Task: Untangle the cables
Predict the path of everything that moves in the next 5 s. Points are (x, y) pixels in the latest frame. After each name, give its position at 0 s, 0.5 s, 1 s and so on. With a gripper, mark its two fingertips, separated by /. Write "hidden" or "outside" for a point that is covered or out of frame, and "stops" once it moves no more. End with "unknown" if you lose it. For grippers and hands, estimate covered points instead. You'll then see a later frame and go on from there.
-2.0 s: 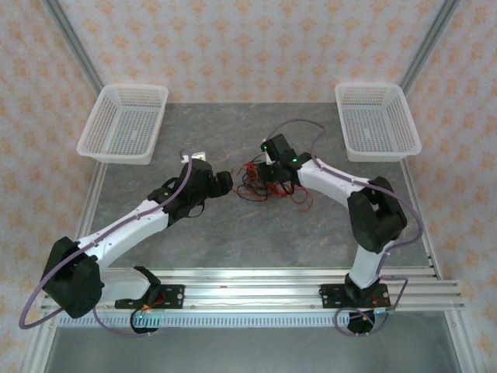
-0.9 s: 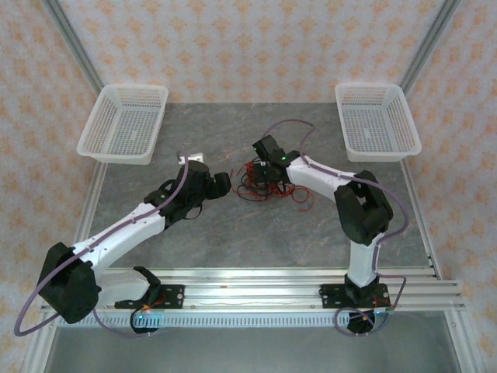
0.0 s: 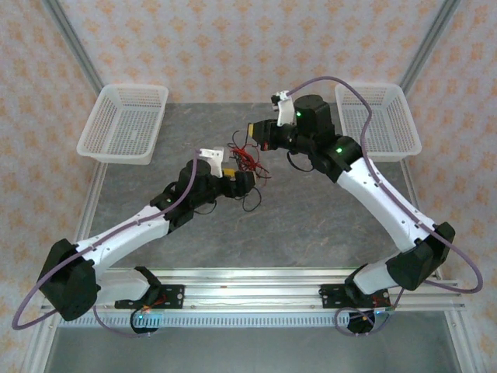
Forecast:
black cable: (248, 145) (246, 141) (252, 142) (264, 143) (268, 143) (269, 141) (274, 103) (329, 93) (332, 80) (341, 93) (351, 106)
black cable: (242, 160) (234, 160) (226, 174) (221, 190) (226, 196) (231, 197) (231, 185) stops
red cable: (248, 161) (238, 154) (237, 171) (242, 189) (247, 196) (249, 197) (241, 183) (240, 190) stops
black cable: (250, 190) (242, 184) (233, 196) (230, 207) (231, 209) (231, 211) (232, 204) stops
tangle of red and black cables: (248, 164) (240, 159) (238, 175) (243, 190) (247, 193) (251, 193) (243, 177) (238, 180) stops
robot's left gripper: (234, 171)/(253, 173) (233, 162)/(251, 161) (203, 186)/(209, 184) (186, 188)/(196, 185) (188, 163)/(210, 160) (237, 188)/(259, 192) (210, 182)/(230, 179) (203, 193)/(223, 189) (183, 163)/(208, 156) (181, 171)/(206, 165) (178, 180)/(202, 173)
robot's right gripper: (251, 128)/(251, 128) (250, 130)/(251, 130) (267, 113)/(267, 113) (283, 97)/(283, 97) (282, 98)/(282, 98) (280, 93)/(280, 93) (299, 65)/(299, 65) (342, 29)/(342, 29) (363, 20)/(363, 20) (386, 15)/(386, 15) (392, 55)/(392, 55)

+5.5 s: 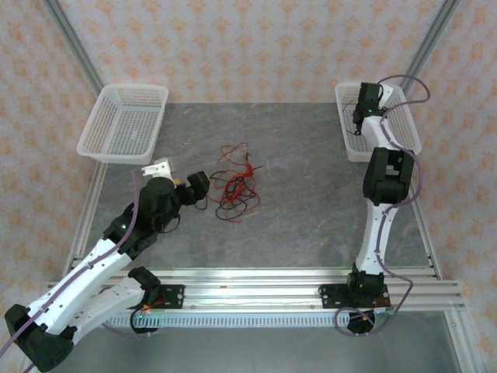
black cable: (229, 183) (229, 183) (229, 183) (229, 183) (229, 183) (223, 175) (222, 156) (226, 132) (225, 131) (228, 135) (230, 137)
red cable: (236, 191) (236, 191) (236, 191) (236, 191) (236, 191) (233, 190) (230, 193) (227, 200) (230, 202) stops
black cable: (234, 204) (234, 204) (234, 204) (234, 204) (234, 204) (234, 204) (236, 207) (239, 211) (241, 214) stops
tangle of red and black cables: (238, 180) (238, 180) (238, 180) (238, 180) (238, 180) (238, 180) (238, 183) (238, 188) (241, 192) stops
robot's left gripper: (179, 181)/(202, 173) (188, 185)/(211, 179) (201, 186)/(224, 182) (184, 194)/(202, 189) (189, 200)/(196, 198) (189, 174)/(189, 174) (201, 149)/(201, 149) (206, 124)/(206, 124) (207, 126)/(207, 126) (216, 131)/(216, 131) (221, 133)/(221, 133)
robot's right gripper: (375, 110)/(375, 110) (360, 113)/(375, 121) (365, 110)/(384, 119) (325, 152)/(345, 158) (302, 176)/(317, 180) (265, 187)/(278, 189) (234, 172)/(244, 175) (226, 179)/(234, 181) (243, 173)/(256, 167) (226, 157)/(241, 139) (215, 159)/(228, 143)

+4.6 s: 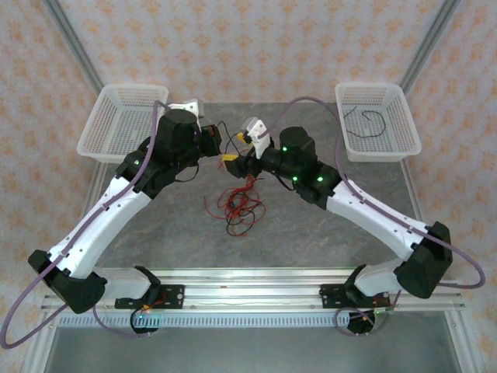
black cable: (229, 136) (231, 137) (232, 138) hidden hidden hidden (361, 113) stops
robot's left gripper: (216, 132)/(216, 132) (221, 134)/(221, 134) (210, 137)/(226, 133) (188, 150)/(211, 140) (175, 151)/(196, 142) (175, 153)/(197, 144) (177, 157)/(201, 149) (181, 171)/(203, 164) (190, 191)/(207, 187) (212, 182)/(228, 183) (214, 186)/(230, 189)
robot's right gripper: (223, 156)/(238, 138) (216, 156)/(227, 142) (223, 142)/(223, 142) (247, 127)/(247, 127) (347, 83)/(347, 83) (361, 84)/(361, 84) (351, 108)/(359, 112) (354, 113)/(367, 120) (336, 121)/(350, 127) (328, 142)/(342, 147) (328, 143)/(342, 149)

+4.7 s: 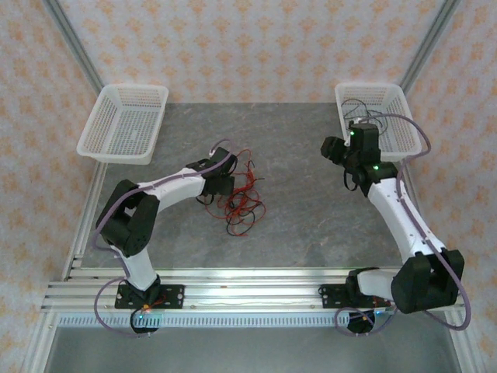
red cable: (231, 202) (232, 202) (233, 203) (234, 203) (236, 203) (245, 205) (248, 207) (248, 207) (248, 207) (247, 196) (251, 183)
black cable: (241, 214) (242, 215) (242, 216) (242, 216) (243, 217) (248, 220) (252, 221) stops
tangle of red and black cables: (241, 193) (242, 193) (243, 193) (243, 194) (245, 194) (252, 197) stops
robot's left gripper: (211, 183)/(227, 185) (215, 188)/(231, 191) (219, 186)/(234, 189) (218, 193)/(233, 196) (218, 192)/(233, 195) (234, 198)/(249, 200) (229, 185)/(246, 186) (227, 200)/(241, 202) (237, 200)/(237, 200) (237, 176)/(237, 176) (238, 161)/(238, 161)
robot's right gripper: (328, 144)/(342, 150) (327, 146)/(341, 151) (328, 150)/(341, 156) (327, 156)/(340, 163) (327, 159)/(340, 165) (336, 160)/(350, 167) (337, 163)/(351, 170) (336, 167)/(350, 173) (336, 167)/(350, 174) (330, 168)/(343, 174) (278, 180)/(290, 181)

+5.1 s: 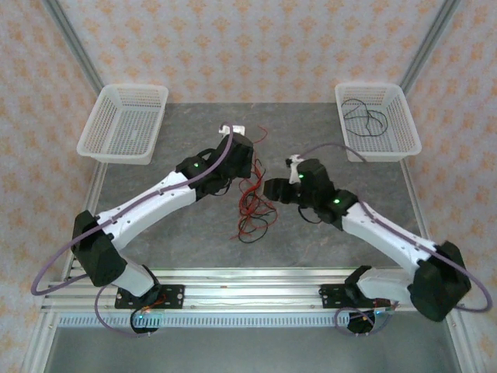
red cable: (252, 180) (243, 150) (230, 122) (199, 105) (174, 115) (149, 125) (135, 131) stops
robot's left gripper: (240, 156)/(240, 156) (240, 134)/(240, 134) (214, 96)/(214, 96) (163, 71)/(163, 71) (117, 59)/(117, 59) (96, 69)/(96, 69) (129, 119)/(129, 119) (123, 121)/(136, 115) (113, 102)/(125, 96) (156, 147)/(168, 143) (149, 165)/(161, 161)
robot's right gripper: (265, 186)/(278, 186) (251, 195)/(261, 197) (252, 194)/(262, 196) (255, 201)/(265, 202) (256, 191)/(266, 192) (269, 199)/(280, 200) (269, 193)/(281, 194) (275, 197)/(288, 198) (273, 201)/(287, 202) (245, 199)/(258, 200) (233, 198)/(243, 201)

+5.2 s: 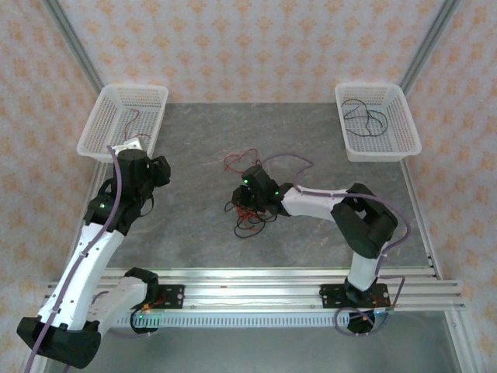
black cable: (245, 214) (245, 211) (235, 173) (237, 160) (264, 122) (291, 85) (319, 61) (349, 59) (362, 82) (363, 114) (360, 126)
tangle of red and black cables: (249, 192) (249, 191) (252, 189) (252, 189) (255, 189) stops
robot's left gripper: (150, 166)/(161, 161) (161, 172)/(170, 169) (207, 186)/(215, 185) (228, 187)/(236, 186) (219, 187)/(229, 185) (206, 185)/(217, 182) (210, 186)/(221, 184) (186, 185)/(195, 180) (178, 185)/(191, 179) stops
robot's right gripper: (235, 199)/(241, 201) (239, 193)/(239, 193) (234, 151)/(235, 151) (240, 138)/(240, 138) (257, 105)/(257, 105) (292, 58)/(292, 58) (300, 40)/(300, 40) (341, 24)/(341, 24) (379, 27)/(380, 27) (377, 72)/(377, 72) (367, 110)/(367, 110)

